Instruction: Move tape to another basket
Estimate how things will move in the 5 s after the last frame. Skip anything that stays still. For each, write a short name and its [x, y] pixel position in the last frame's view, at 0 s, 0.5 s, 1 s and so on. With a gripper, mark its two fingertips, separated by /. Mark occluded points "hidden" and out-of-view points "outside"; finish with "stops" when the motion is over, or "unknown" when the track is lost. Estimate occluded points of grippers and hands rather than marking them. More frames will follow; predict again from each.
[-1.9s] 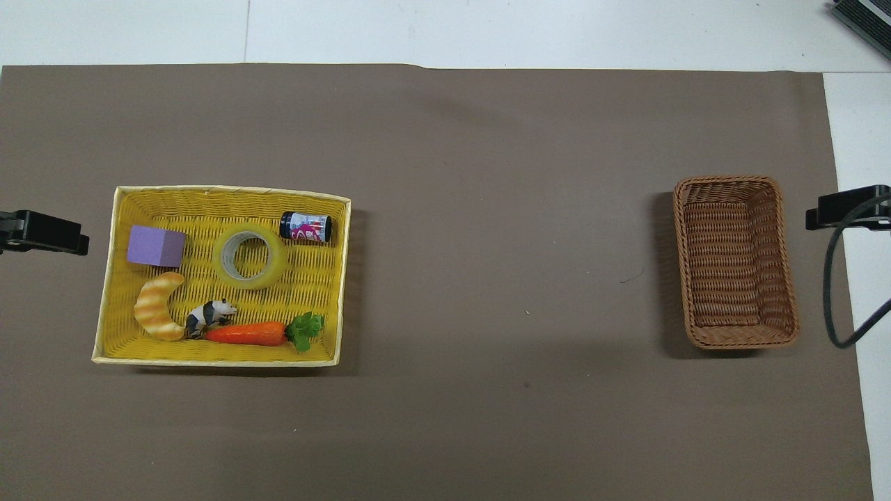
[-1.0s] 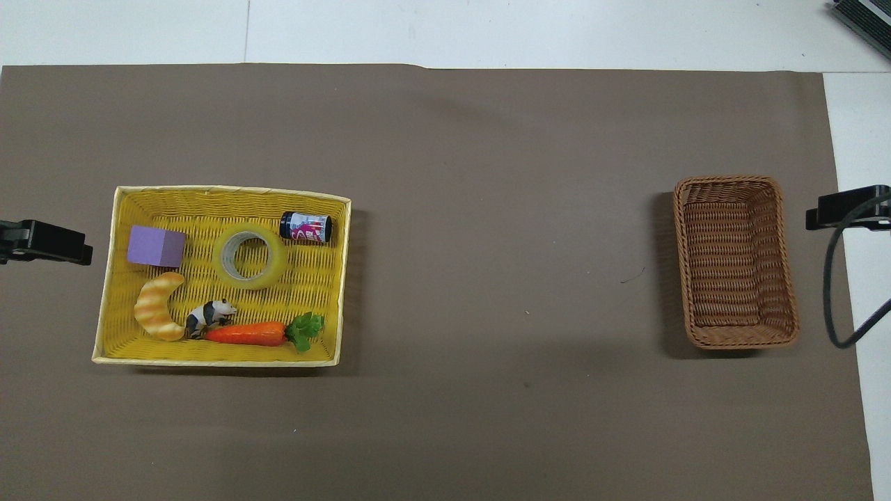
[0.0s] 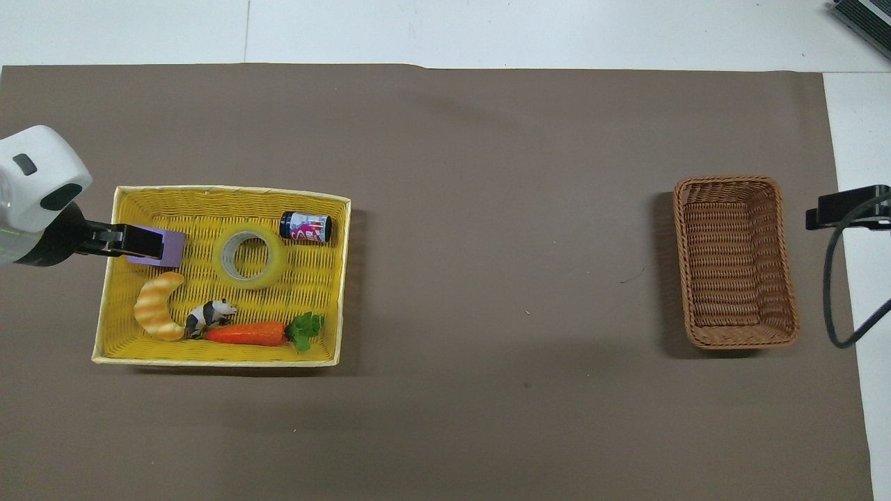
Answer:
yellow tape roll: [249, 256] [249, 256] [249, 256] [249, 261] [218, 239] [191, 233] [243, 247] [360, 260] [445, 271] [507, 275] [533, 278]
robot's left gripper: [155, 249]/[85, 245] [201, 257]/[141, 252] [239, 261]/[192, 259] [225, 260]/[213, 260] [194, 239]/[181, 239] [153, 235]/[137, 236] [216, 252]/[201, 254] [332, 264]/[319, 266] [427, 272]/[414, 274] [484, 276]/[471, 278] [505, 279]/[492, 282]
robot's right gripper: outside/[814, 220] outside/[814, 220] outside/[814, 220] outside/[814, 220] outside/[814, 220] outside/[814, 220] outside/[812, 220] [799, 229]/[726, 230] [660, 254]/[598, 251] [584, 263]/[532, 254] [581, 265]/[530, 255]

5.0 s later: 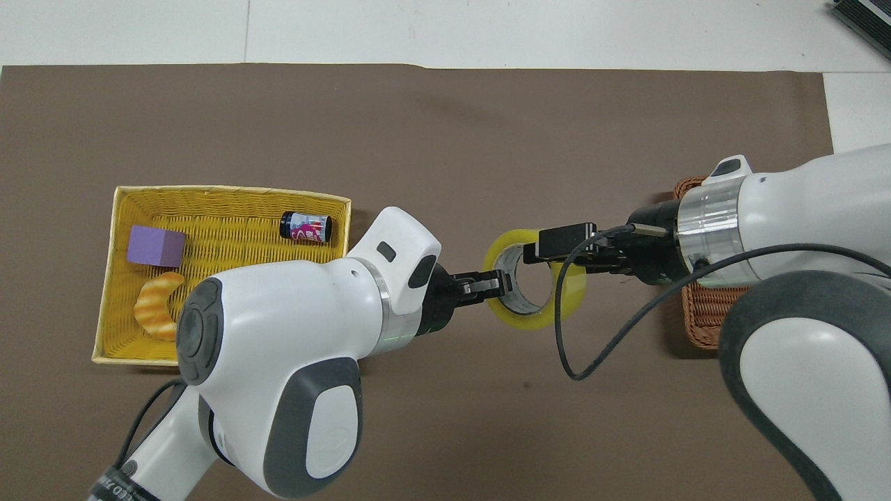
yellow tape roll: [535, 278] [545, 272] [551, 264] [568, 256] [615, 240] [691, 252] [739, 247] [761, 245] [760, 254] [749, 260] [734, 265]
robot's left gripper: [506, 280]/[493, 282] [517, 279]/[505, 281] [524, 271]/[511, 275] [527, 242]/[474, 261] [423, 218]/[371, 239] [282, 203]/[223, 219] [152, 209]/[84, 215] [109, 233]/[33, 234] [84, 229]/[4, 231] stops
robot's right gripper: [580, 265]/[529, 255] [576, 265]/[529, 253] [554, 264]/[537, 260] [556, 257]/[556, 257] [601, 242]/[601, 242] [695, 256]/[695, 256] [737, 250]/[737, 250] [769, 245]/[769, 245] [761, 259]/[760, 260] [769, 255]/[737, 269] [748, 260]/[695, 275]

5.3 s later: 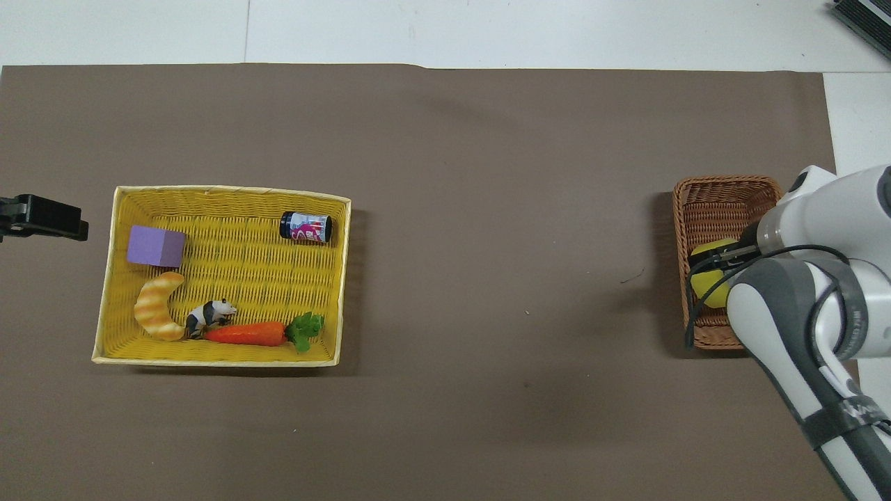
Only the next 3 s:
robot's right gripper: [753, 254]/[698, 265] [811, 226]/[744, 228] [793, 260]/[720, 246] [845, 263]/[766, 241] outside/[841, 257] stops

